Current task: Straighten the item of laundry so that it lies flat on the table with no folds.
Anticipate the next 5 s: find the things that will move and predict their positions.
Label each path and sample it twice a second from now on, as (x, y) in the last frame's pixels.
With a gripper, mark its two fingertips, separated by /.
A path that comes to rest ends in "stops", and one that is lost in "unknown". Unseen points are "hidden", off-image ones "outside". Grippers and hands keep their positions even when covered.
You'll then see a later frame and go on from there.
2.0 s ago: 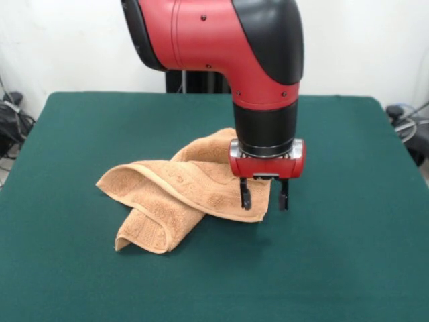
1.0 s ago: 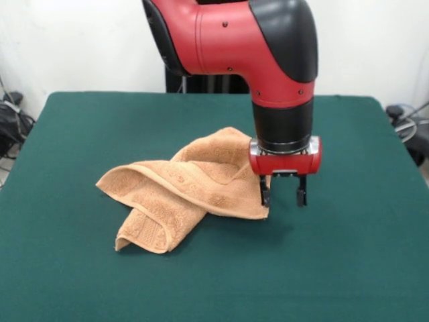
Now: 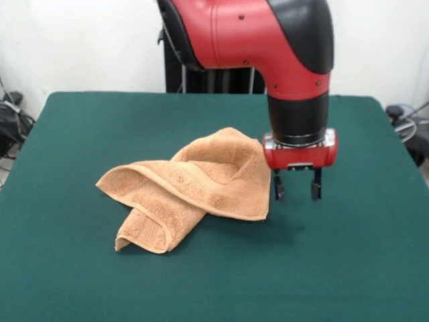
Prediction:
gripper: (317, 199)/(290, 200) (316, 201)/(289, 202) (301, 201)/(274, 201) (293, 204)/(266, 203) (307, 213)/(279, 213) (317, 211)/(289, 211) (289, 208)/(261, 206) (287, 197)/(261, 195) (291, 194)/(265, 192) (282, 194)/(256, 191) (280, 198)/(254, 194)

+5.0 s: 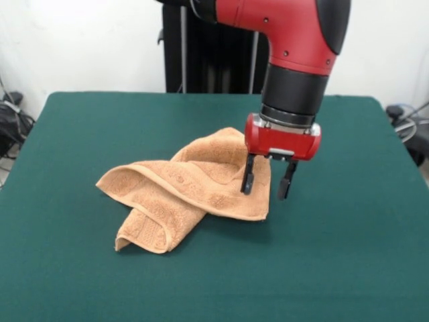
gripper: (280, 198)/(254, 194) (273, 206)/(248, 203) (271, 211)/(246, 208) (272, 212)/(247, 209) (276, 215)/(250, 212) (276, 216)/(251, 213) (276, 217)/(250, 214) (272, 210)/(247, 206) (270, 201)/(246, 198) (271, 202)/(246, 198) (276, 204)/(252, 199)

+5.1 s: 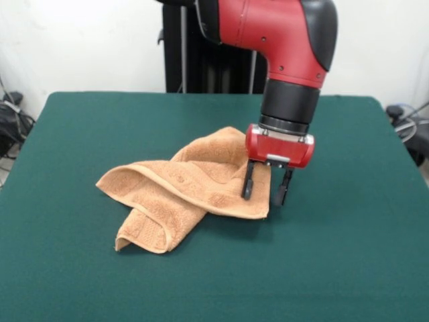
gripper: (277, 204)/(252, 199) (277, 204)/(253, 200) (261, 206)/(237, 202) (267, 206)/(242, 202) (272, 206)/(248, 202) (270, 207)/(246, 203) (270, 212)/(246, 207) (251, 211)/(251, 211) (251, 214)/(251, 214) (268, 217)/(242, 212) (275, 218)/(250, 214)

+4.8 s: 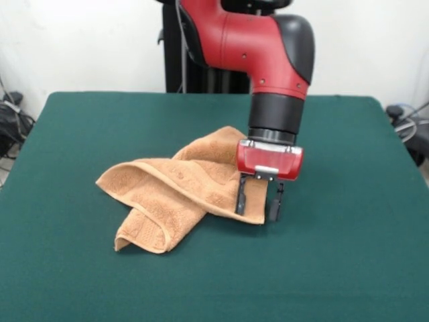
gripper: (272, 219)/(247, 215) (281, 208)/(257, 205) (286, 208)/(261, 206) (284, 217)/(284, 217) (290, 221)/(288, 221) (310, 220)/(284, 218) (315, 200)/(290, 199) (331, 192)/(307, 193) (340, 199)/(315, 201) (348, 200)/(322, 203) (375, 189)/(346, 193)

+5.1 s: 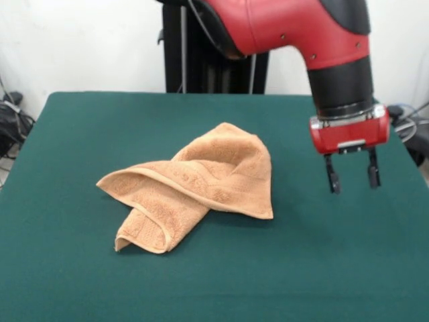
gripper: (377, 186)/(348, 191) (354, 183)/(325, 186) (314, 187)/(288, 188) (299, 187)/(272, 188) (300, 187)/(274, 188) (306, 185)/(279, 187) (307, 175)/(281, 176) (311, 164)/(285, 165) (318, 146)/(290, 148) (317, 131)/(287, 134) (302, 164)/(272, 166)

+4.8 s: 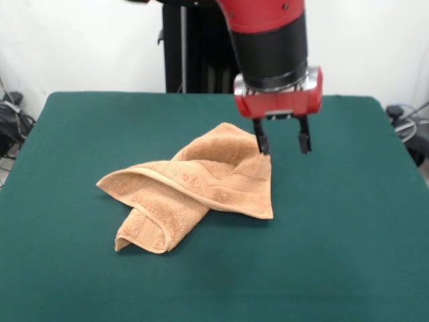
gripper: (305, 149)/(275, 151) (297, 189)/(268, 190) (297, 195)/(269, 196) (290, 185)/(261, 186) (283, 184)/(254, 184) (285, 188)/(258, 189) (289, 194)/(264, 194) (289, 194)/(264, 194) (288, 196)/(263, 196) (276, 191)/(251, 189) (269, 174)/(247, 164)

